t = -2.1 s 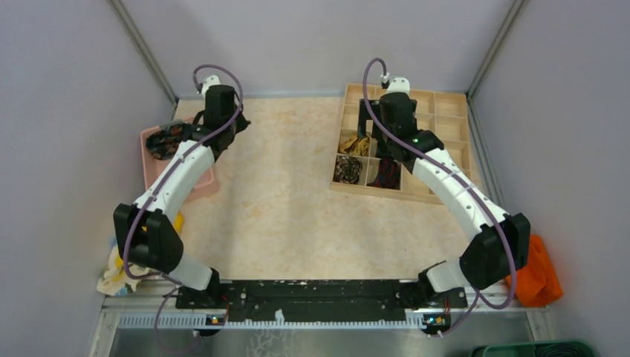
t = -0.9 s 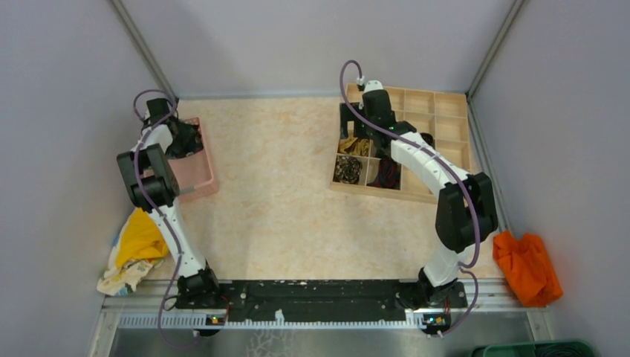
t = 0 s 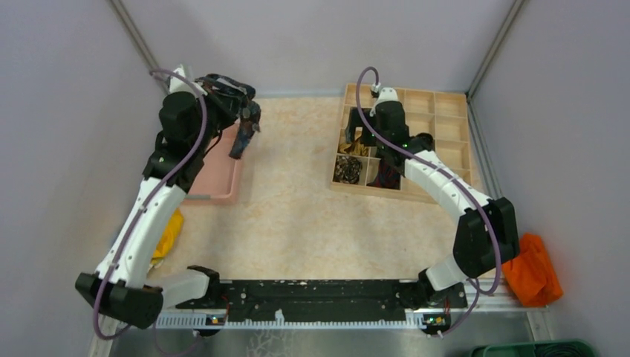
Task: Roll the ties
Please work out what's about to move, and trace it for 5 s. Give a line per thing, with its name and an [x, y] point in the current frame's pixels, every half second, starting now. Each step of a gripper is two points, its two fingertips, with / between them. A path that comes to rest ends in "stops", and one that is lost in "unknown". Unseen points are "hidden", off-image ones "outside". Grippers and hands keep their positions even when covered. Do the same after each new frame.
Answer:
dark floral tie: [237, 110] [285, 145] [319, 167] [353, 193] [407, 185] [415, 202] [390, 223] [377, 223] [372, 221] [359, 216] [351, 213]
wooden compartment tray: [404, 143] [404, 142] [404, 141] [417, 132] stops
rolled gold tie: [353, 145] [354, 144] [354, 143] [368, 138] stops
rolled speckled tie: [348, 170] [348, 169] [349, 168] [367, 165] stops
rolled maroon tie: [386, 174] [386, 174] hidden hidden hidden [406, 164] stops
rolled dark green tie: hidden hidden [390, 144] [401, 137] stops
rolled dark brown tie: [420, 147] [420, 146] [420, 145] [432, 134] stops
robot's left gripper: [238, 99]/[238, 99] [285, 126]/[285, 126] [317, 160]/[317, 160] [354, 191]/[354, 191] [411, 179]/[411, 179] [421, 186]/[421, 186] [356, 234]/[356, 234] [351, 224]/[351, 224] [348, 222]/[348, 222] [329, 214]/[330, 214] [303, 216]/[312, 217]
robot's right gripper: [347, 132]/[373, 131] [357, 185]/[381, 187] [365, 195]/[389, 200] [392, 183]/[416, 192] [440, 131]/[468, 149] [444, 139]/[472, 158] [412, 162]/[436, 173] [381, 212]/[386, 212] [383, 227]/[383, 227] [374, 217]/[374, 217] [376, 213]/[376, 213]

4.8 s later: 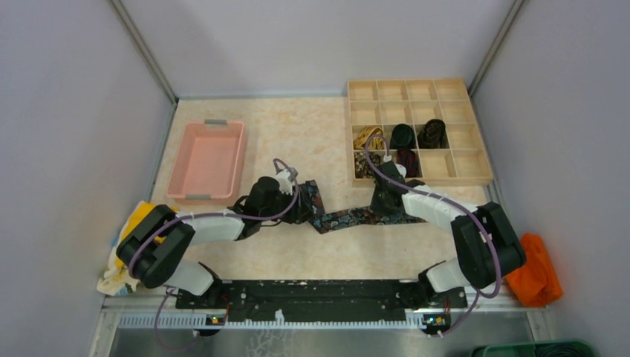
dark floral tie: [349, 214] [355, 210] [359, 210] [362, 210] [357, 209] [340, 215] [333, 224] [329, 229] [335, 228] [351, 227] [386, 230]
robot's left gripper: [306, 212]/[315, 214] [290, 210]/[303, 210] [307, 193]/[321, 193] [328, 203]/[336, 203] [316, 198]/[316, 198] [273, 218]/[273, 218] [246, 240]/[258, 239] [251, 237]/[256, 236] [295, 229]/[295, 229] [320, 238]/[320, 238] [355, 241]/[355, 241]
robot's right gripper: [375, 213]/[375, 213] [390, 210]/[390, 210] [393, 209]/[393, 209] [393, 209]/[393, 209] [393, 209]/[393, 209] [393, 209]/[393, 209] [393, 208]/[393, 208] [394, 213]/[394, 213] [370, 215]/[370, 215] [370, 220]/[370, 220] [379, 213]/[379, 213]

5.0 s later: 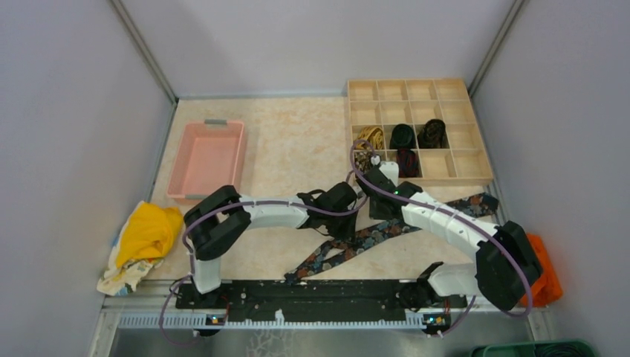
robot's left gripper: [354, 241]/[354, 241] [322, 248]/[322, 248] [339, 254]/[339, 254] [341, 253]/[343, 254] [326, 231]/[336, 236] [302, 225]/[313, 228] [301, 226]/[311, 230] [299, 225]/[309, 228] [296, 225]/[307, 228] [285, 219]/[298, 221] [267, 204]/[275, 203]
robot's right gripper: [379, 213]/[379, 213] [375, 216]/[375, 216] [380, 223]/[380, 223] [377, 212]/[380, 212] [360, 244]/[367, 243] [358, 253]/[363, 252] [363, 251]/[363, 251] [358, 238]/[358, 238] [355, 239]/[355, 239] [351, 240]/[362, 238] [338, 238]/[340, 237]

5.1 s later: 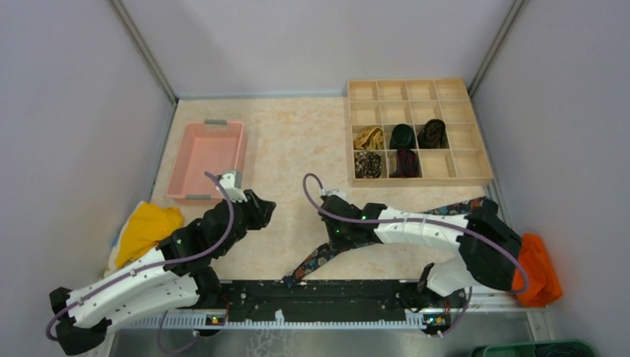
robot's left gripper: [267, 203]/[274, 203] [264, 204]/[271, 203] [277, 208]/[277, 208] [297, 216]/[297, 216] [292, 214]/[292, 214] [289, 215]/[289, 215] [285, 213]/[285, 213] [284, 213]/[284, 213] [284, 213]/[284, 213] [275, 209]/[275, 209] [264, 207]/[264, 207]
robot's right gripper: [331, 246]/[332, 246] [318, 251]/[319, 251] [327, 241]/[332, 240] [327, 241]/[327, 241] [318, 234]/[318, 234] [313, 234]/[315, 234] [316, 231]/[321, 229] [324, 245]/[329, 243] [322, 245]/[327, 243] [316, 243]/[322, 240] [317, 240]/[317, 240]

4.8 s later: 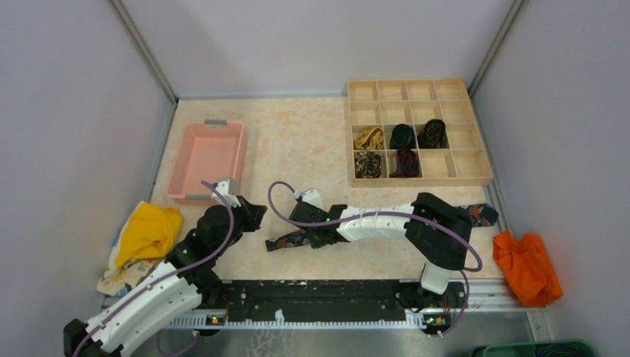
dark floral tie: [388, 224] [388, 223] [388, 223] [388, 223] [388, 223] [392, 219] [392, 217] [393, 217] [395, 217] [400, 213] [404, 209]
robot's left gripper: [265, 207]/[265, 207] [264, 208]/[264, 208] [265, 209]/[265, 209] [266, 208]/[266, 208] [266, 207]/[266, 207] [275, 207]/[275, 207] [288, 213]/[288, 213] [302, 218]/[302, 218] [308, 225]/[308, 225] [322, 235]/[322, 235] [311, 217]/[311, 217]
robot's right gripper: [317, 240]/[317, 240] [318, 236]/[318, 236] [318, 224]/[318, 224] [315, 246]/[315, 246] [308, 240]/[308, 240] [319, 226]/[319, 226] [354, 242]/[354, 242] [383, 227]/[383, 227] [412, 226]/[412, 226] [428, 213]/[428, 213] [421, 195]/[421, 195]

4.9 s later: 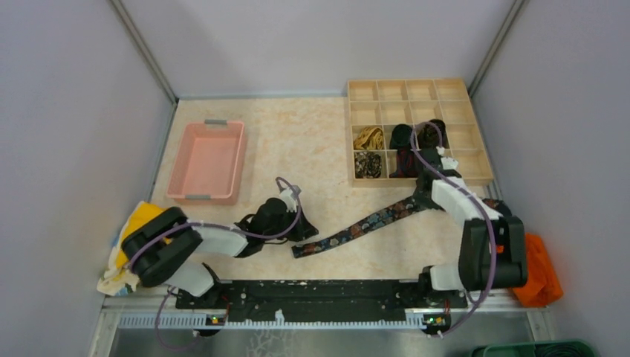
dark floral tie: [404, 209] [406, 208] [407, 208] [407, 208] [407, 208] [408, 209] [412, 209] [415, 208] [416, 206] [413, 206] [411, 206]
robot's left gripper: [318, 230]/[318, 230] [254, 181]/[254, 181] [215, 181]/[215, 181] [197, 191]/[197, 191] [204, 190]/[204, 190] [236, 185]/[236, 185] [274, 186]/[274, 186] [301, 199]/[301, 199] [310, 210]/[310, 210] [318, 220]/[318, 220] [305, 216]/[305, 216]
robot's right gripper: [425, 205]/[425, 205] [367, 212]/[368, 212] [295, 244]/[304, 238] [289, 252]/[297, 247] [294, 249]/[294, 249] [296, 245]/[296, 245] [316, 237]/[316, 237] [332, 238]/[332, 238] [339, 236]/[342, 235] [339, 239]/[339, 239] [326, 259]/[330, 257]

